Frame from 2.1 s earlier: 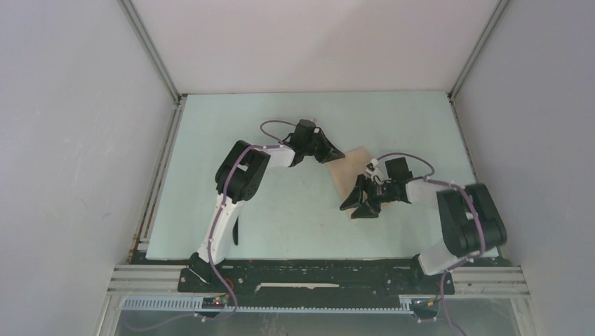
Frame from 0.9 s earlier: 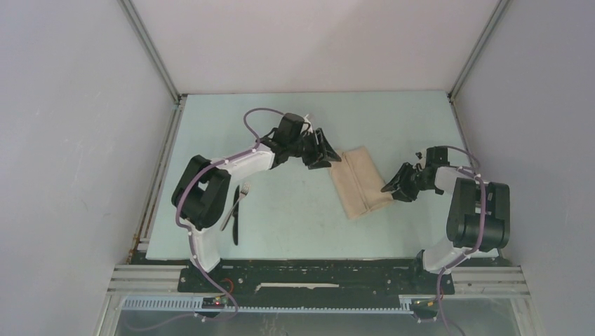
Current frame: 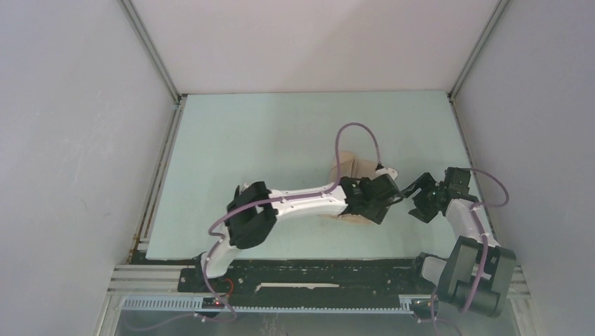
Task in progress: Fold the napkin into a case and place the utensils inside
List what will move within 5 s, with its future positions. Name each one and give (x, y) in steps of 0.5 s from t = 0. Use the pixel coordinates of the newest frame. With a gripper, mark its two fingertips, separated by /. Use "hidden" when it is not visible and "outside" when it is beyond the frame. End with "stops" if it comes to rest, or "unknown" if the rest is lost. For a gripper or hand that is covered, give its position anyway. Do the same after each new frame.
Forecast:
beige cloth napkin: (352, 187) (351, 187) (348, 187) (346, 187) (346, 188) (347, 189) (347, 190) (339, 190) (333, 190) (338, 189) (339, 188)
robot's left gripper: (364, 207)/(379, 215) (361, 217)/(370, 223) (358, 218)/(358, 218) (360, 213)/(360, 213) (364, 214)/(364, 214) (369, 219)/(369, 219) (359, 223)/(359, 223) (350, 217)/(350, 217) (342, 217)/(342, 217) (341, 223)/(352, 226) (342, 216)/(342, 216)
robot's right gripper: (397, 195)/(408, 211) (394, 196)/(406, 211) (376, 187)/(386, 202) (368, 179)/(372, 191) (370, 180)/(372, 184) (369, 179)/(369, 179) (361, 178)/(361, 178) (354, 175)/(354, 175) (345, 175)/(345, 175) (349, 170)/(349, 170) (349, 171)/(349, 171)

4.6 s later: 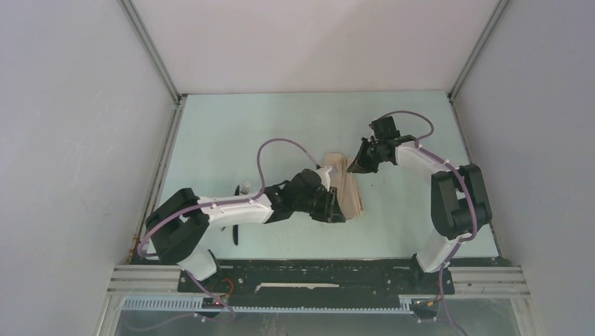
beige cloth napkin: (339, 188) (339, 188) (338, 189) (340, 188) (341, 188) (341, 188) (341, 188) (340, 189) (333, 194) (327, 196) (326, 198)
robot's left gripper: (339, 218)/(345, 219) (340, 219)/(340, 219) (340, 196)/(362, 203) (339, 201)/(362, 210) (346, 200)/(368, 210) (351, 201)/(362, 206) (352, 202)/(362, 207) (357, 208)/(357, 208) (349, 210)/(349, 210) (335, 207)/(335, 207) (323, 206)/(323, 206)
robot's right gripper: (349, 171)/(349, 171) (349, 171)/(349, 171) (348, 175)/(348, 175) (348, 173)/(348, 173) (351, 174)/(351, 174) (353, 175)/(353, 175) (354, 175)/(354, 175) (355, 177)/(355, 177) (348, 180)/(348, 180) (339, 179)/(339, 179) (332, 179)/(332, 179)

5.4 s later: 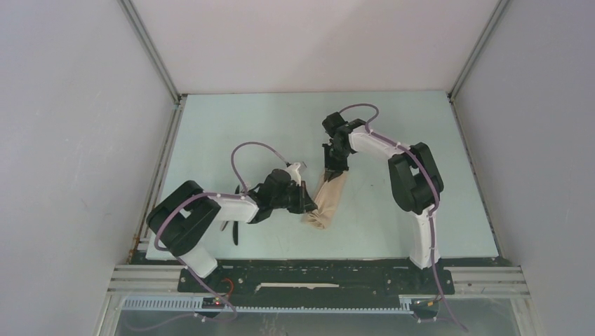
beige cloth napkin: (326, 198) (326, 197) (324, 199) (324, 200) (324, 200) (325, 200) (338, 202) stops
robot's left gripper: (317, 207)/(317, 207) (316, 212)/(316, 212) (315, 213)/(315, 213) (298, 204)/(316, 205) (299, 217)/(310, 218) (309, 219)/(311, 219) (330, 228)/(330, 228) (335, 233)/(348, 225) (295, 181)/(313, 174) (308, 177)/(327, 173) (319, 176)/(329, 174)
robot's right gripper: (327, 179)/(329, 179) (323, 173)/(338, 178) (311, 186)/(322, 190) (310, 183)/(320, 189) (310, 183)/(320, 189) (319, 174)/(333, 179) (341, 195)/(353, 202) (329, 183)/(341, 188) (335, 184)/(347, 185) (334, 211)/(339, 212) (335, 219)/(338, 220)

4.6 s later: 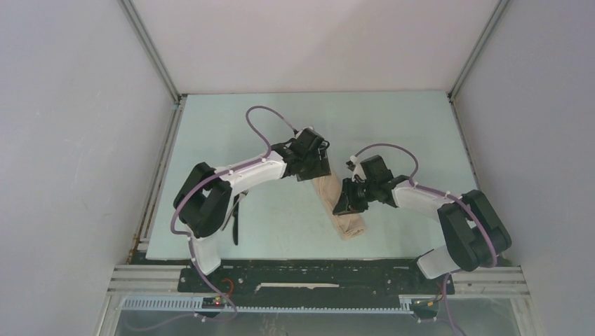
robot's left gripper: (313, 177)/(329, 173) (321, 175)/(326, 174) (314, 181)/(314, 181) (323, 172)/(323, 172) (321, 172)/(321, 172) (322, 172)/(322, 172) (321, 171)/(321, 171) (321, 171)/(321, 171) (316, 175)/(322, 171) (309, 185)/(314, 184) (316, 186)/(321, 185)
robot's right gripper: (333, 213)/(337, 213) (337, 222)/(340, 222) (343, 227)/(345, 228) (326, 195)/(336, 192) (319, 180)/(326, 176) (317, 178)/(323, 175) (319, 179)/(322, 176) stops

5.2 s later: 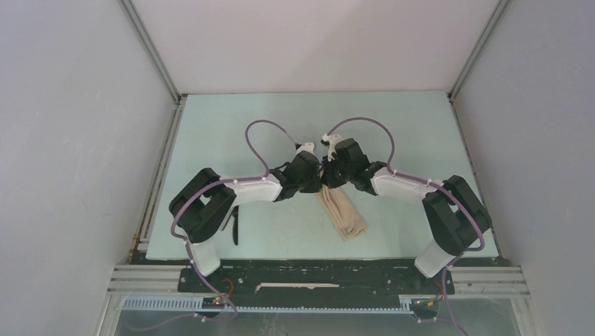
robot's left gripper: (316, 185)/(321, 185) (316, 185)/(318, 185) (314, 185)/(314, 185) (314, 185)/(314, 185) (315, 184)/(315, 184) (312, 183)/(312, 183) (311, 182)/(311, 182) (312, 183)/(312, 183) (311, 187)/(311, 187) (305, 185)/(305, 185) (304, 185)/(304, 185)
robot's right gripper: (322, 181)/(322, 181) (322, 181)/(322, 181) (322, 188)/(322, 188) (324, 198)/(324, 198) (323, 193)/(323, 193) (315, 194)/(317, 193) (313, 192)/(318, 190) (317, 189)/(317, 189) (313, 189)/(313, 189) (304, 188)/(305, 188) (306, 188)/(311, 188)

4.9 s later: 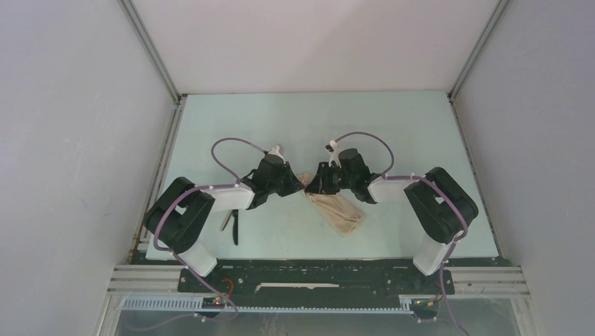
robot's right gripper: (306, 190)/(310, 190) (309, 187)/(310, 187) (299, 193)/(299, 193) (304, 192)/(311, 192) (308, 187)/(310, 187) (303, 190)/(304, 190) (301, 190)/(301, 190) (290, 189)/(292, 189) (300, 190)/(304, 190) (305, 187)/(306, 187) (300, 184)/(301, 184)

